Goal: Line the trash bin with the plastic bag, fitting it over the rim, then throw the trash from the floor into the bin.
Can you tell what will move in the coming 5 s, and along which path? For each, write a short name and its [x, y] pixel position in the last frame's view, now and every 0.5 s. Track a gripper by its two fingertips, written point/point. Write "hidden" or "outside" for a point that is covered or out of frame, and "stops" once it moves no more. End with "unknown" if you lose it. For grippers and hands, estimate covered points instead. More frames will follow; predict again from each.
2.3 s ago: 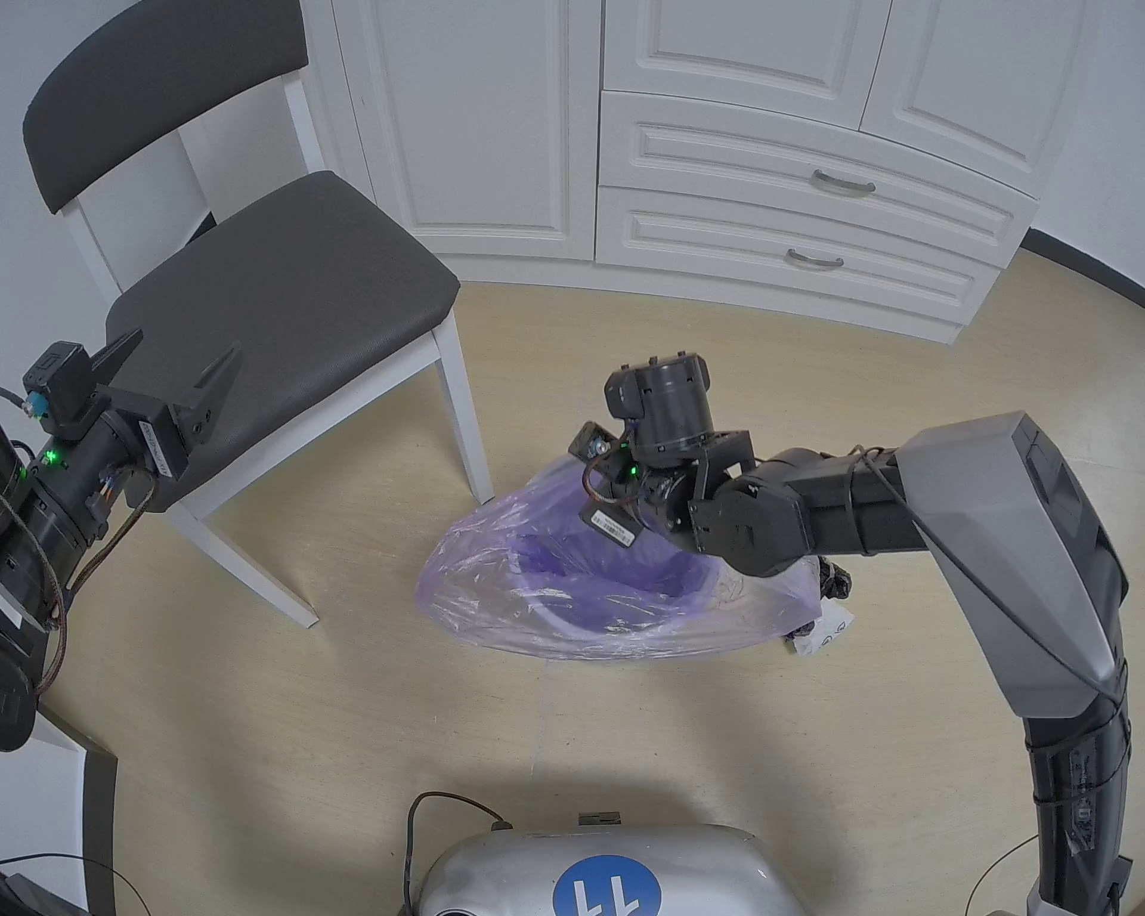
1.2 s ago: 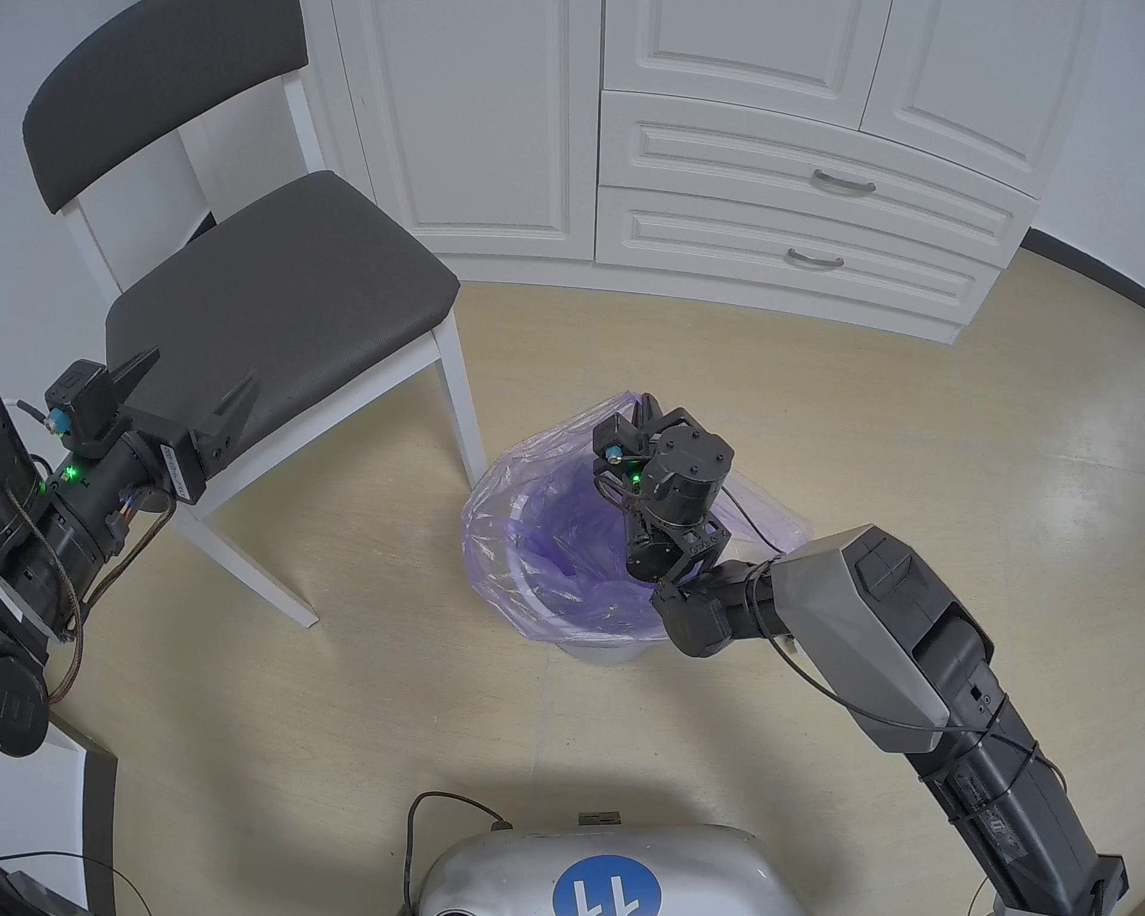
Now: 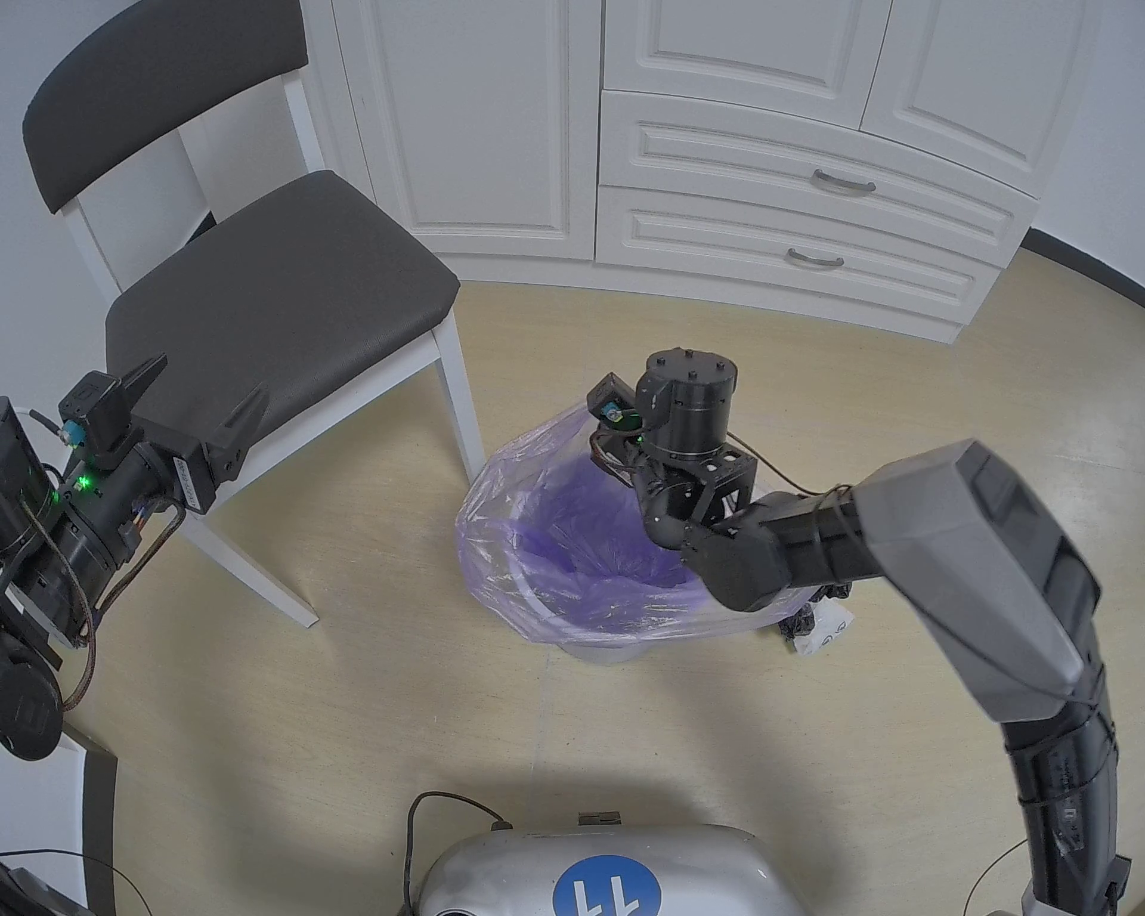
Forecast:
robot's left gripper: [163, 361]/[260, 388] [223, 386]/[324, 420] [349, 483]/[453, 506] [388, 470]/[494, 478] [431, 498]/[525, 489] [439, 513]/[526, 499] [418, 504]/[500, 483] [410, 499]/[487, 471] [410, 490]/[484, 457] [413, 491]/[485, 456] [407, 506]/[477, 473]
robot's right gripper: [607, 418]/[676, 353] [668, 509]/[756, 444] [692, 539]/[793, 521] [700, 471]/[795, 467] [712, 496]/[797, 487] [727, 486]/[808, 480] [723, 474]/[802, 471] [727, 446]/[804, 449] [725, 442]/[798, 448] [721, 449]/[791, 459] [722, 469]/[791, 477]

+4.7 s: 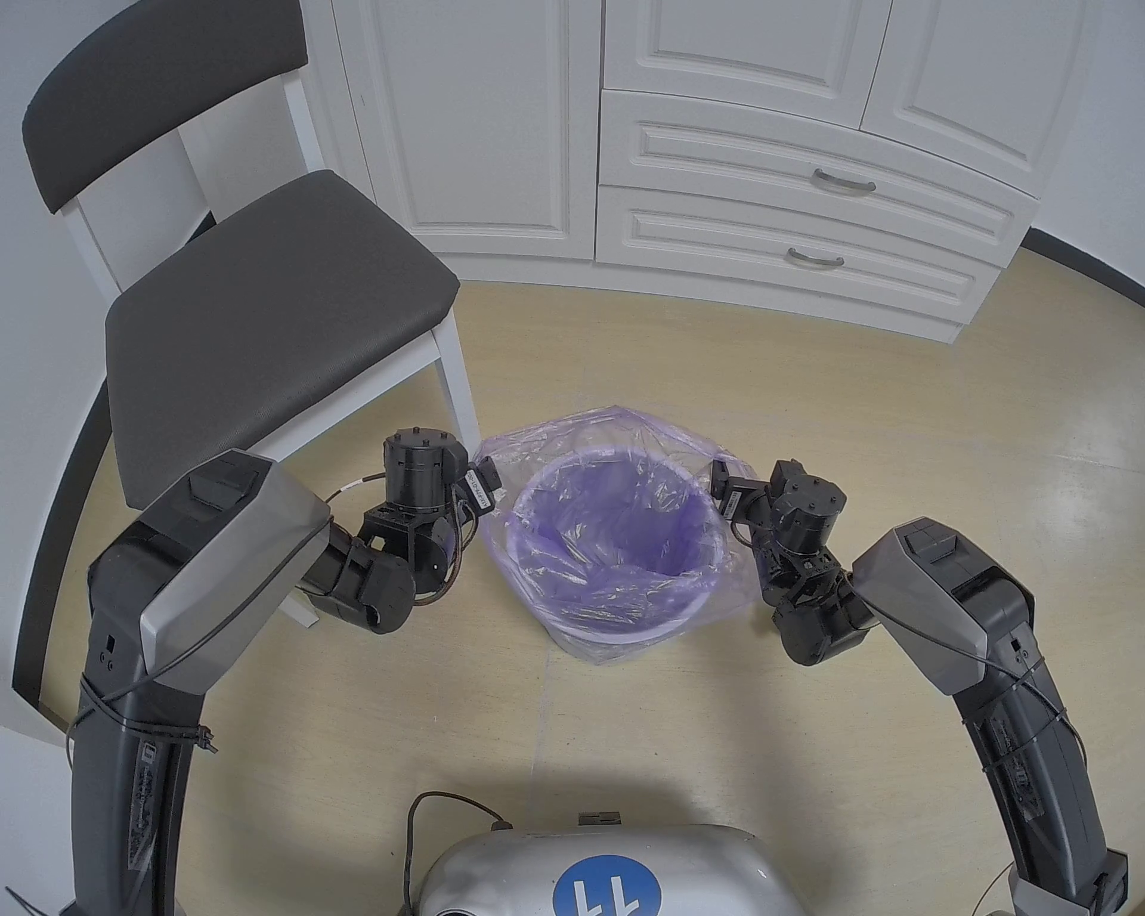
purple plastic bag: [617, 531] [617, 546] [620, 552] [626, 554] [624, 556] [621, 559] [620, 568] [619, 578] stops
robot's left gripper: [413, 496]/[484, 462] [407, 516]/[477, 485] [394, 532]/[469, 507] [379, 519]/[461, 501] [379, 525]/[465, 514] [391, 559]/[476, 555] [405, 603]/[486, 604] [407, 619]/[485, 621] [409, 619]/[485, 620] [401, 598]/[480, 594] [378, 562]/[462, 562]
robot's right gripper: [722, 455]/[791, 464] [723, 473]/[792, 481] [730, 486]/[800, 491] [753, 502]/[829, 498] [756, 529]/[831, 521] [737, 577]/[812, 563] [722, 626]/[795, 606] [713, 650]/[785, 628] [704, 645]/[775, 625] [720, 619]/[794, 599] [769, 552]/[843, 538]

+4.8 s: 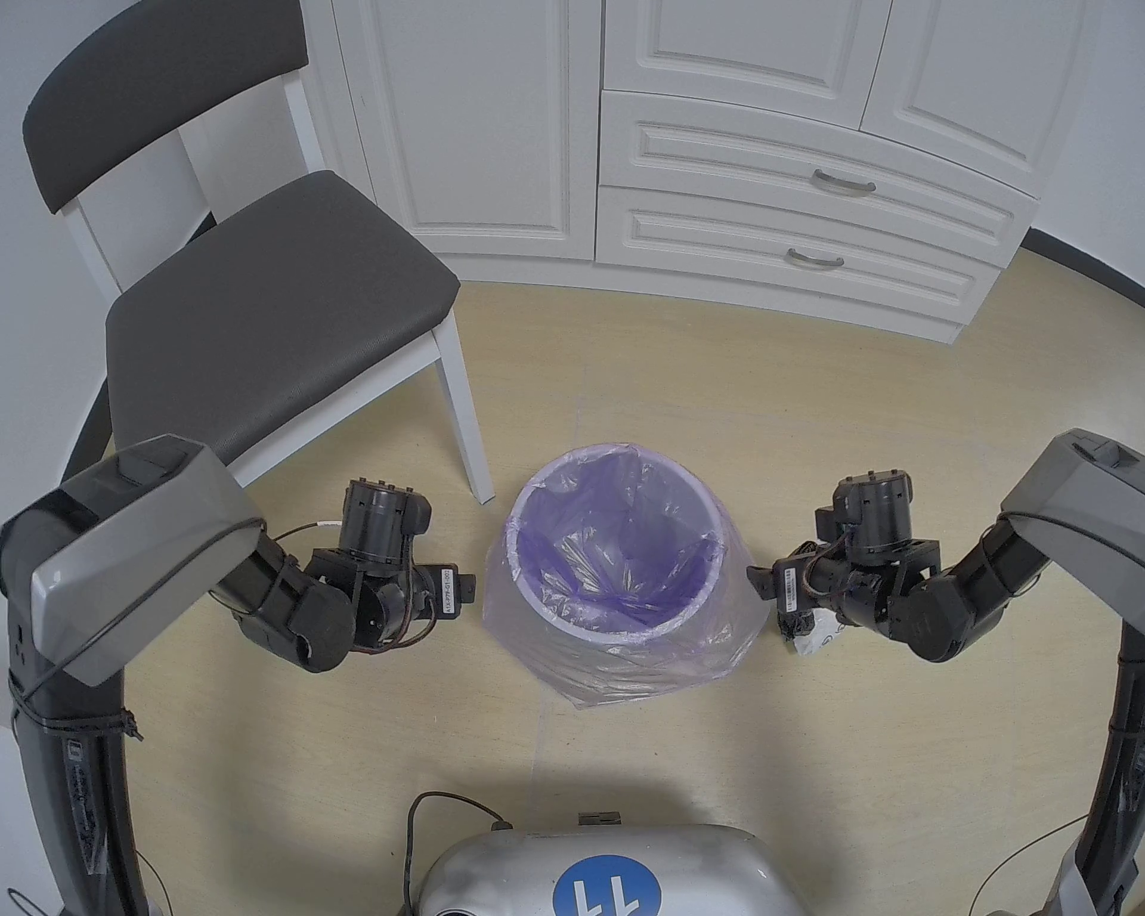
robot's left gripper: [385, 576]/[468, 577] [375, 551]/[461, 549] [378, 546]/[465, 545] [374, 561]/[460, 566] [399, 609]/[479, 621] [423, 587]/[498, 593] [432, 561]/[502, 563] [412, 578]/[483, 571] [386, 561]/[462, 552] [363, 554]/[446, 545] [318, 531]/[410, 523]
robot's right gripper: [755, 572]/[830, 555] [762, 546]/[833, 538] [718, 573]/[787, 567] [709, 578]/[777, 575] [723, 550]/[794, 545] [754, 498]/[827, 497] [747, 502]/[820, 501] [717, 538]/[785, 541] [697, 597]/[763, 597] [716, 603]/[785, 595] [755, 527]/[831, 517]

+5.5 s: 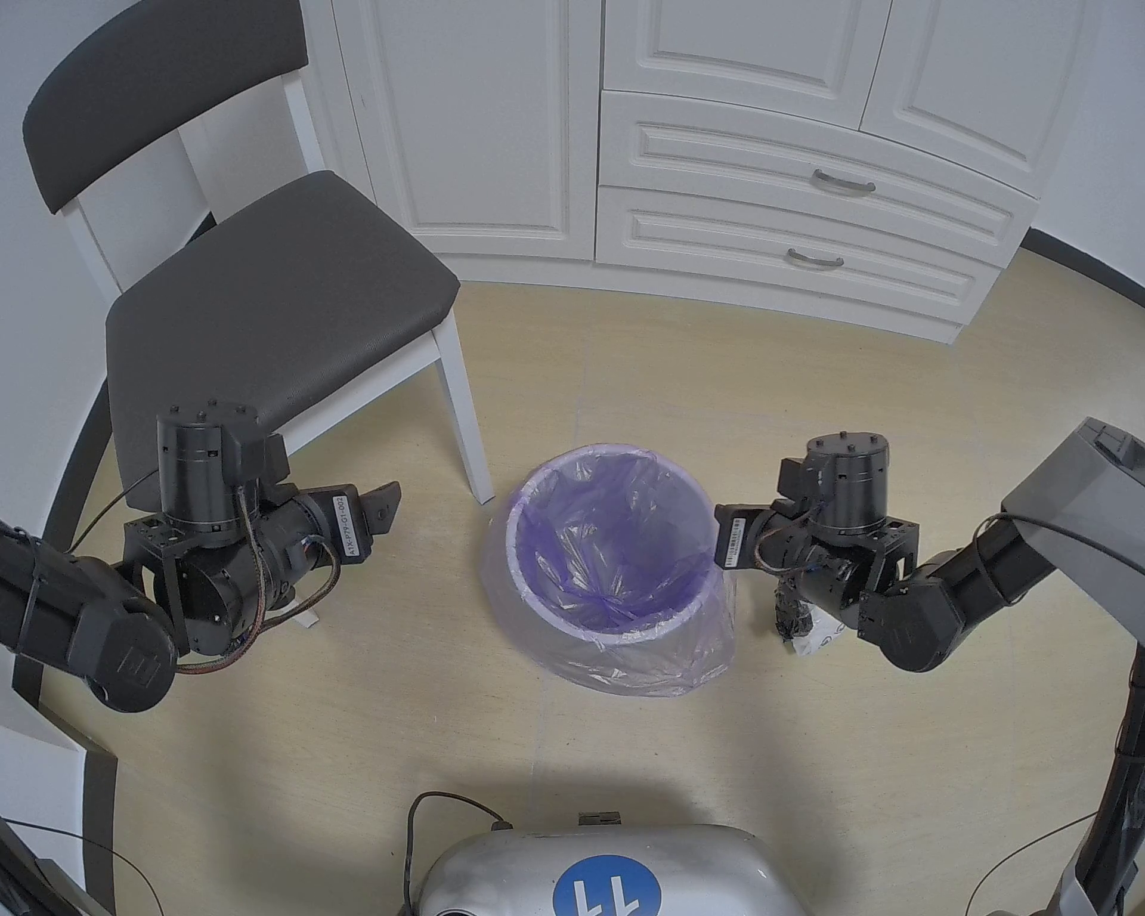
robot's left gripper: [293, 499]/[391, 488] [281, 487]/[383, 479] [274, 479]/[375, 469] [272, 477]/[373, 467] [271, 475]/[373, 465] [266, 471]/[368, 461] [264, 468]/[365, 458] [262, 468]/[364, 458] [262, 468]/[363, 457] stops
robot's right gripper: [721, 510]/[741, 510] [647, 526]/[651, 527] [622, 528]/[626, 528] [656, 528]/[660, 526] [651, 530]/[655, 528] [624, 564]/[628, 562] [639, 521]/[642, 520] [659, 520]/[663, 519] [624, 562]/[628, 560] [646, 608]/[649, 606] [625, 577]/[629, 576]

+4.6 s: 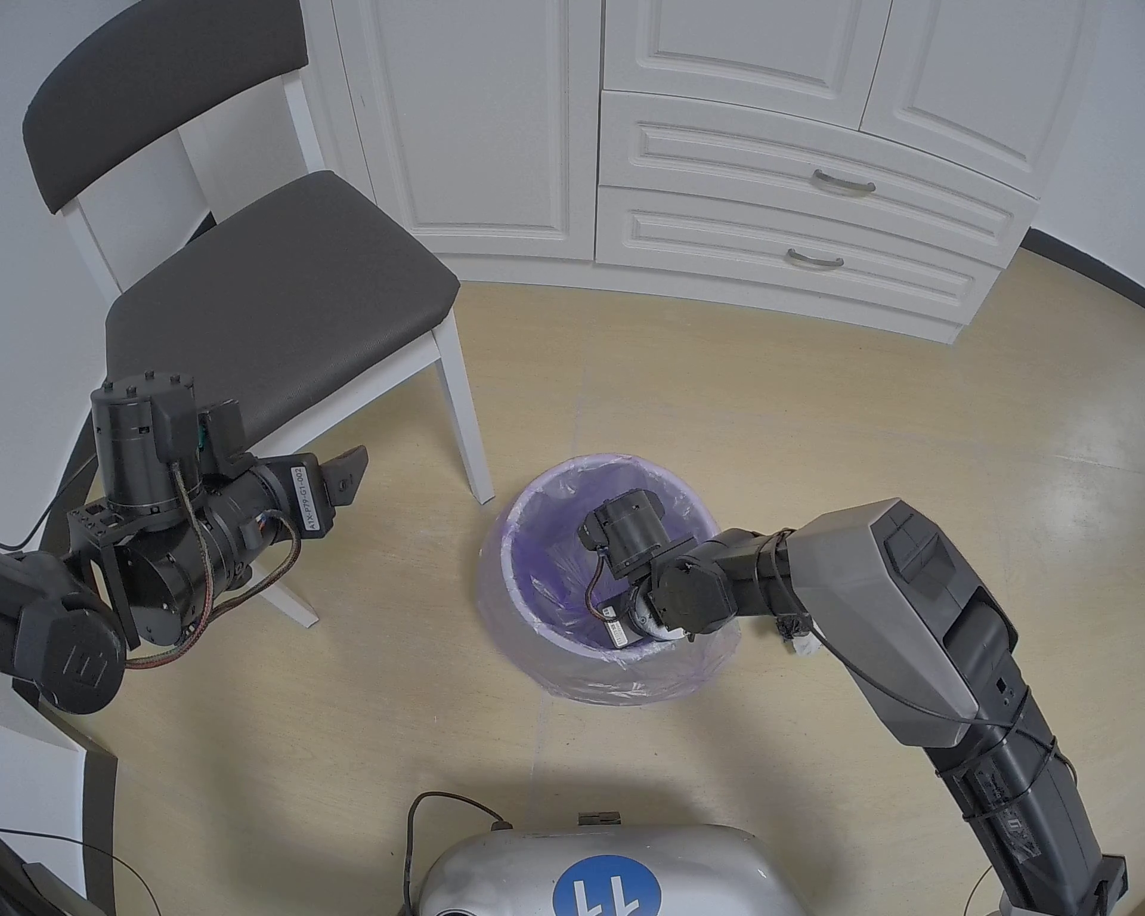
robot's left gripper: [257, 464]/[358, 453] [256, 463]/[357, 451] [257, 462]/[358, 450] [256, 462]/[357, 449] [251, 467]/[352, 456] [240, 471]/[341, 463] [256, 512]/[363, 522] [324, 582]/[422, 606] [386, 566]/[466, 590] [401, 543]/[472, 562] [424, 539]/[492, 555]
robot's right gripper: [646, 606]/[650, 604] [617, 564]/[621, 563] [607, 523]/[611, 522] [624, 509]/[628, 508] [617, 505]/[621, 504] [617, 552]/[708, 526] [694, 521]/[796, 501] [756, 478]/[862, 451] [821, 424]/[922, 407] [888, 373]/[979, 369] [884, 385]/[974, 379]

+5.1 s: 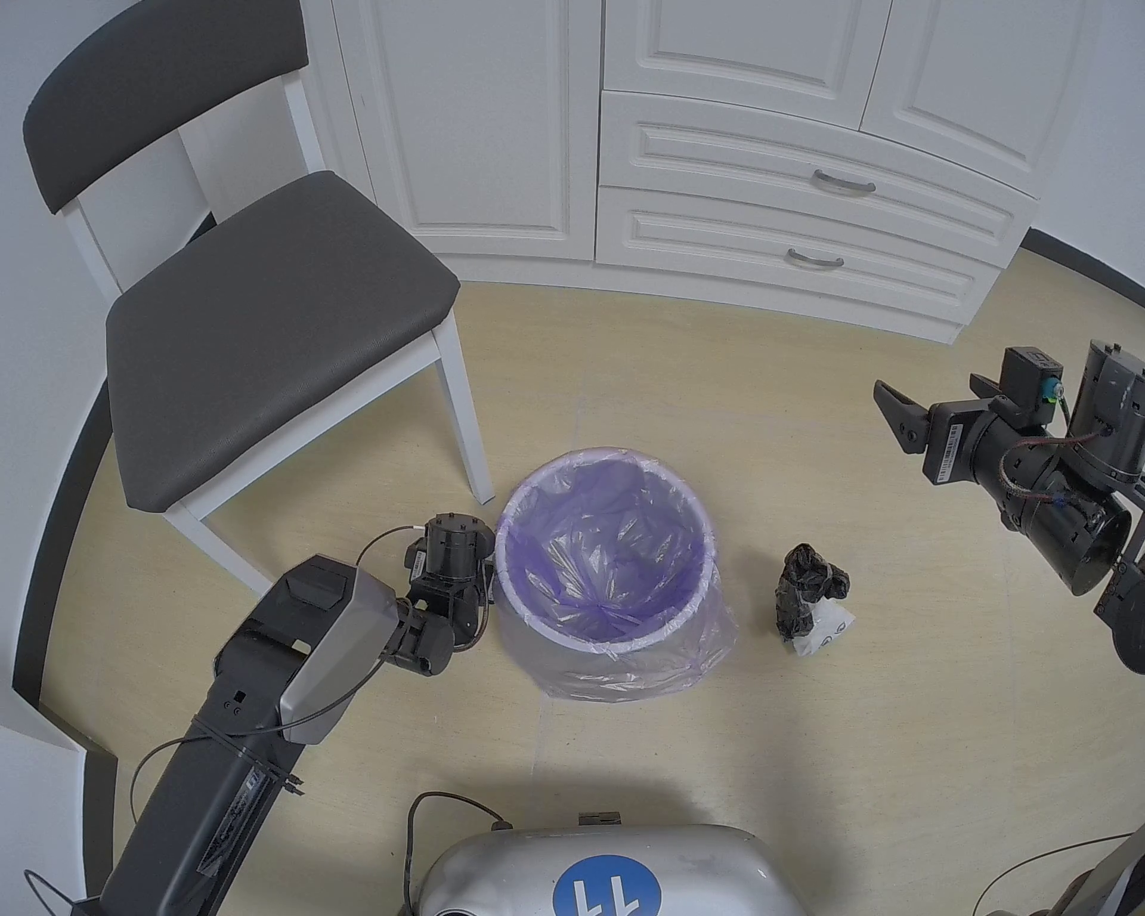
crumpled black wrapper with white label: [812, 599] [812, 599] [812, 599] [812, 599] [812, 599] [812, 599] [812, 575] [811, 514] [787, 467] [668, 479] [631, 514]
robot's left gripper: [425, 542]/[493, 558] [391, 546]/[460, 560] [356, 573]/[431, 593] [292, 556]/[380, 569] [261, 547]/[358, 563] [261, 524]/[360, 539] [258, 511]/[354, 521] [256, 509]/[352, 519] [245, 496]/[342, 507] [240, 490]/[339, 502] [232, 480]/[331, 491]
robot's right gripper: [882, 388]/[972, 382] [882, 397]/[972, 388] [897, 446]/[987, 417] [942, 503]/[1031, 456] [933, 525]/[1011, 514] [821, 559]/[888, 558] [780, 568]/[832, 580] [814, 545]/[819, 546] [790, 411]/[795, 413] [665, 463]/[671, 465] [613, 519]/[618, 521]

